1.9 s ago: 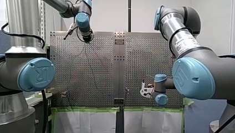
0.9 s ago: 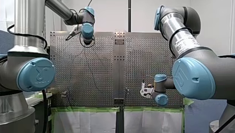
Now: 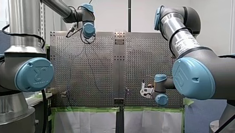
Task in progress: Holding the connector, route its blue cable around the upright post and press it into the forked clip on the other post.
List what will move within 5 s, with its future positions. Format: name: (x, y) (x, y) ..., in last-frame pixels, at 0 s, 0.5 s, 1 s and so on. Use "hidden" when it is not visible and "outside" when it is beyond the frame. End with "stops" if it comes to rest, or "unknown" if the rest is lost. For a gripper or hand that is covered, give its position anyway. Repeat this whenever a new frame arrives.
small cable connector: (87, 42) (87, 46) (87, 46) (87, 47) (88, 48) (90, 47) (91, 46) (92, 46) (93, 46) (94, 44) (95, 44)
thin blue cable: (93, 78) (94, 79) (94, 79) (94, 80) (95, 80) (96, 80) (97, 80) (98, 79) (98, 80) (99, 79) (100, 79)
robot's left gripper: (88, 35) (87, 39) (87, 39) (87, 41) (88, 43) (91, 41) (89, 39) (91, 38) (93, 41) (92, 38) (94, 40)

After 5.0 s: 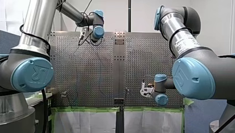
small cable connector: (95, 44) (96, 45) (96, 45) (96, 46) (95, 47) (95, 49) (96, 51) (97, 52) (97, 53) (97, 55) (99, 58)
thin blue cable: (100, 79) (101, 79) (101, 79) (101, 80) (101, 80) (101, 81) (101, 82) (101, 83) (101, 83) (101, 84) (101, 86)
robot's left gripper: (94, 40) (96, 40) (97, 42) (95, 41) (95, 44) (95, 45) (97, 47) (97, 49) (98, 51) (99, 52) (98, 54)

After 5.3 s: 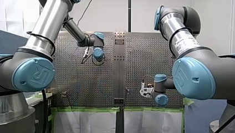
small cable connector: (100, 61) (102, 65) (105, 67) (105, 68) (105, 74) (104, 80) (104, 84) (105, 89) (107, 93) (111, 95) (115, 94)
thin blue cable: (101, 87) (101, 89) (102, 90) (102, 91) (101, 93) (100, 95) (99, 97) (99, 99) (99, 101) stops
robot's left gripper: (100, 58) (102, 63) (105, 66) (105, 68) (104, 74) (104, 78) (104, 85) (103, 89) (106, 96) (111, 96) (116, 95)

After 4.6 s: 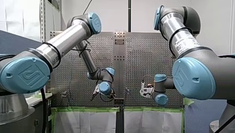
small cable connector: (112, 95) (116, 94) (118, 93) (119, 92) (122, 92) (125, 91) (126, 92) stops
robot's left gripper: (112, 96) (117, 94) (116, 93) (117, 92) (119, 91) (122, 90) (124, 88) (122, 91) stops

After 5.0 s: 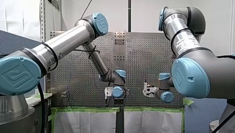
robot's right gripper: (150, 88) (151, 89) (152, 95) (153, 95) (153, 94) (153, 94) (154, 94) (154, 93) (154, 93) (155, 92) (154, 90)

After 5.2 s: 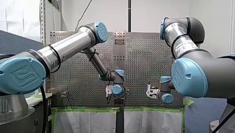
robot's left gripper: (122, 90) (122, 90) (122, 91) (122, 94) (122, 93) (125, 92) (125, 94) (124, 94) (123, 93) (127, 91) (127, 91)

